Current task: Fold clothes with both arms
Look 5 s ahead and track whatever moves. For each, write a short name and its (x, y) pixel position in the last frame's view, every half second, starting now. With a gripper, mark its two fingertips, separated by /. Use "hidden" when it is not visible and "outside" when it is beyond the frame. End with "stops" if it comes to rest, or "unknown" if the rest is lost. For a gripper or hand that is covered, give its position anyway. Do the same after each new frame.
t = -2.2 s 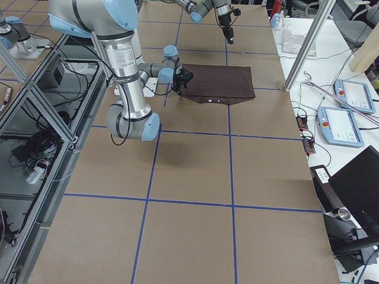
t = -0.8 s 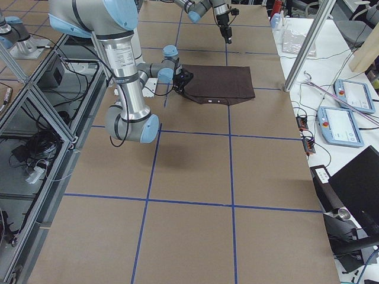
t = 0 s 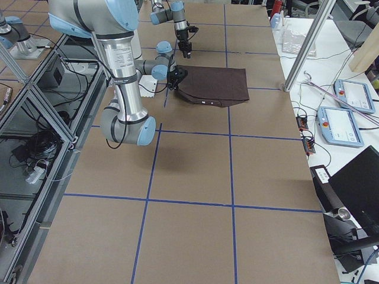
dark brown T-shirt: (211, 86) (211, 86) (211, 86) (208, 86) (206, 87) (204, 87) (209, 88) (213, 89) (217, 89) (221, 90) (221, 90)
robot's left gripper: (185, 58)/(188, 59) (179, 63)/(182, 64) (176, 65)/(179, 66) (176, 66)/(177, 67) (176, 66)/(176, 66) (170, 60)/(170, 60) (183, 55)/(183, 55) (202, 55)/(202, 55) (221, 61)/(222, 61) (233, 60)/(236, 61) (228, 55)/(231, 56)
robot's right gripper: (177, 90)/(177, 90) (177, 90)/(176, 90) (177, 90)/(176, 90) (177, 90)/(176, 90) (176, 90)/(175, 91) (169, 87)/(168, 88) (186, 81)/(185, 82) (206, 82)/(206, 83) (226, 89)/(226, 90) (251, 85)/(246, 91) (253, 81)/(245, 91)

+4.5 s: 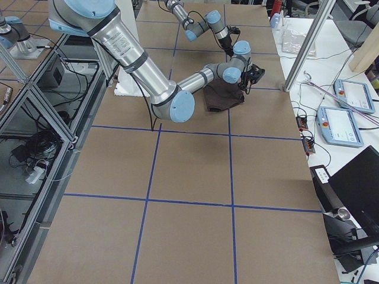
robot's left gripper: (233, 60)/(236, 61) (228, 55)/(230, 56) (228, 54)/(230, 55) (228, 53)/(230, 54) (228, 53)/(230, 53) (229, 51)/(232, 51) (233, 46)/(235, 46) (235, 27)/(236, 29) (234, 3)/(233, 5) outside outside
robot's right gripper: (252, 84)/(246, 91) (253, 81)/(245, 91) (236, 84)/(234, 86) (230, 86)/(230, 86) (235, 88)/(235, 88) (245, 91)/(245, 91) (258, 94)/(258, 94) (267, 121)/(267, 121) (251, 160)/(251, 160) (225, 179)/(226, 191) (219, 178)/(219, 198)

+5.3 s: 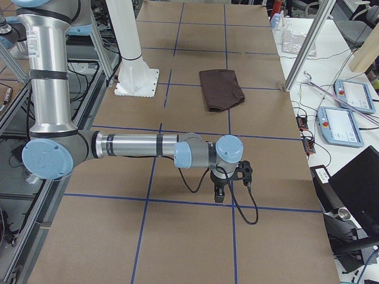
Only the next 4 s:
robot's right gripper: (216, 178)/(217, 198) (216, 177)/(216, 198) (215, 178)/(216, 198) (215, 178)/(216, 198) (217, 173)/(219, 193) (218, 169)/(219, 188) stops

